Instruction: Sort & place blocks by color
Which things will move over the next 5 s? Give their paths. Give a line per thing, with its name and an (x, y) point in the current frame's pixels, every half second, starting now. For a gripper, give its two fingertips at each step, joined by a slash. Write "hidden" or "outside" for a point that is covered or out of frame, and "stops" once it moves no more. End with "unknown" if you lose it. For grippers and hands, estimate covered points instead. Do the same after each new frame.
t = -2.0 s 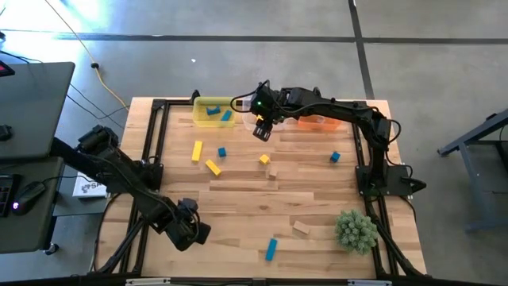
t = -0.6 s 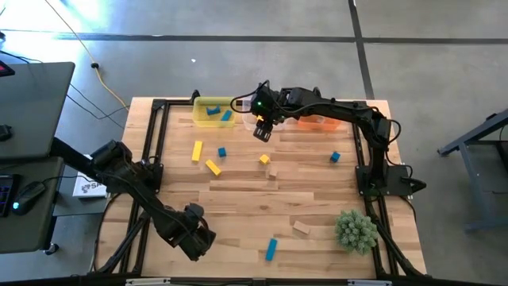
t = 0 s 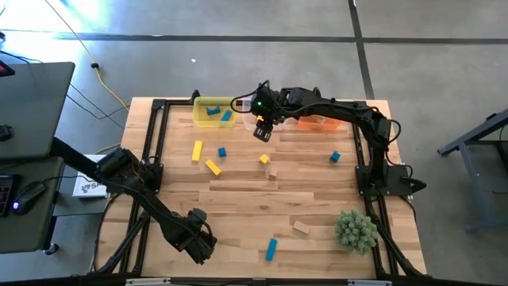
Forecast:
small natural wooden block: hidden hidden hidden hidden hidden (229, 116) (223, 103) stops
robot's left gripper: (191, 232)/(199, 237) (194, 233)/(198, 237) (208, 211)/(212, 214) (213, 166)/(217, 170) (220, 136)/(223, 140) (226, 120)/(228, 123) (223, 103)/(222, 105) stops
robot's right gripper: (259, 125)/(263, 117) (259, 125)/(263, 117) (256, 131)/(258, 123) (252, 132)/(254, 124) (251, 132)/(253, 122) (240, 135)/(242, 124) (228, 116)/(233, 104) (224, 105)/(229, 92) (219, 109)/(223, 96) (217, 107)/(220, 98) (217, 109)/(220, 98)

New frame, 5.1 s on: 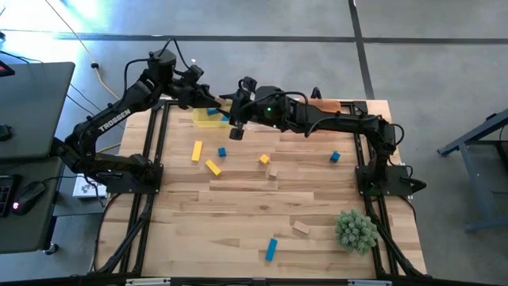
small natural wooden block: (221, 102) (222, 102) (224, 101) hidden hidden hidden hidden hidden hidden (329, 116) (331, 118)
robot's left gripper: (222, 104)/(220, 105) (224, 106)/(222, 107) (226, 101)/(223, 104) (226, 100)/(223, 104) (226, 100)/(223, 104) (226, 98)/(224, 102) (227, 96)/(225, 100) (228, 94)/(227, 98) (231, 92)/(232, 95) (236, 92)/(239, 99) (237, 98)/(240, 106)
robot's right gripper: (217, 109)/(219, 98) (218, 106)/(220, 99) (223, 105)/(226, 99) (238, 107)/(241, 101) (259, 107)/(262, 102) (290, 95)/(294, 91) (309, 97)/(313, 93) (314, 111)/(318, 108) (322, 115)/(327, 111) stops

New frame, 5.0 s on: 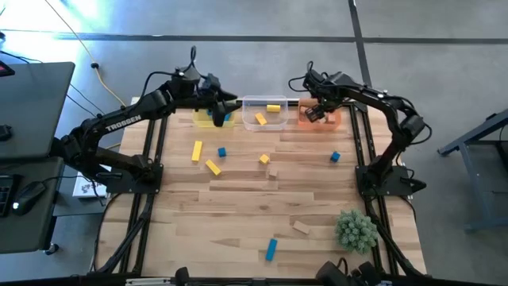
robot's left gripper: (237, 98)/(240, 106) (236, 97)/(239, 105) (225, 118)/(225, 129) (220, 142)/(215, 152) (221, 157)/(215, 166) (217, 162)/(210, 170) (214, 160)/(208, 167) (214, 160)/(208, 168) (209, 159)/(203, 167) (212, 161)/(207, 168) (213, 164)/(210, 167)
robot's right gripper: (321, 115)/(330, 110) (320, 109)/(329, 105) (316, 111)/(326, 108) (313, 108)/(323, 105) stops

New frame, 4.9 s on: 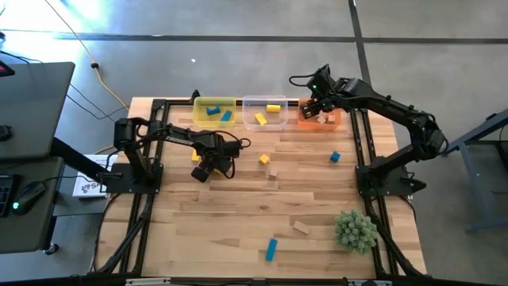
robot's left gripper: (213, 163)/(210, 168) (216, 164)/(214, 167) (230, 157)/(229, 161) (248, 137)/(247, 141) (263, 122)/(263, 126) (265, 123)/(265, 127) (265, 121)/(265, 125) (262, 114)/(263, 123) (250, 96)/(253, 104) (239, 91)/(243, 98) (238, 90)/(242, 97)
robot's right gripper: (311, 107)/(321, 103) (309, 110)/(318, 107) (303, 115)/(311, 112) (290, 115)/(297, 112) (277, 115)/(284, 114) (267, 124)/(274, 123) (268, 123)/(270, 123) (272, 117)/(273, 117) (269, 106)/(271, 105) (265, 114)/(266, 113) (265, 115)/(268, 113)

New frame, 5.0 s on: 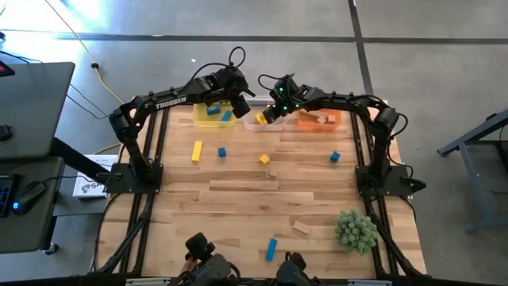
robot's left gripper: (238, 90)/(242, 97) (230, 99)/(234, 106) (234, 116)/(236, 124) (230, 124)/(232, 132) (227, 138)/(230, 147) (229, 152)/(231, 161) (229, 156)/(230, 165) (226, 156)/(227, 166) (226, 156)/(227, 166) (226, 152)/(228, 161) (225, 141)/(228, 150)
robot's right gripper: (265, 115)/(268, 113) (269, 108)/(273, 106) (283, 138)/(287, 135) (287, 176)/(292, 171) (294, 204)/(299, 195) (299, 229)/(303, 218) (298, 230)/(300, 219) (298, 231)/(301, 220) (302, 233)/(305, 223) (302, 229)/(304, 224) (293, 201)/(294, 197)

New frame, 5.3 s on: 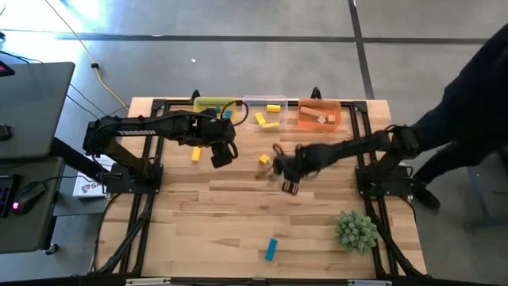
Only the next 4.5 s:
robot's left gripper: (224, 134)/(227, 142) (232, 115)/(236, 123) (230, 99)/(235, 107) (229, 98)/(234, 105) (231, 100)/(235, 107) (230, 103)/(235, 110) (238, 130)/(241, 138) (228, 144)/(231, 152) (220, 134)/(226, 142) (220, 139)/(225, 147)
robot's right gripper: (288, 175)/(290, 171) (298, 127)/(300, 123) (308, 106)/(311, 103) (312, 116)/(316, 114) (315, 118)/(322, 113) (310, 118)/(319, 113) (303, 121)/(311, 117) (298, 132)/(305, 127) (298, 132)/(305, 126) (301, 128)/(308, 121)

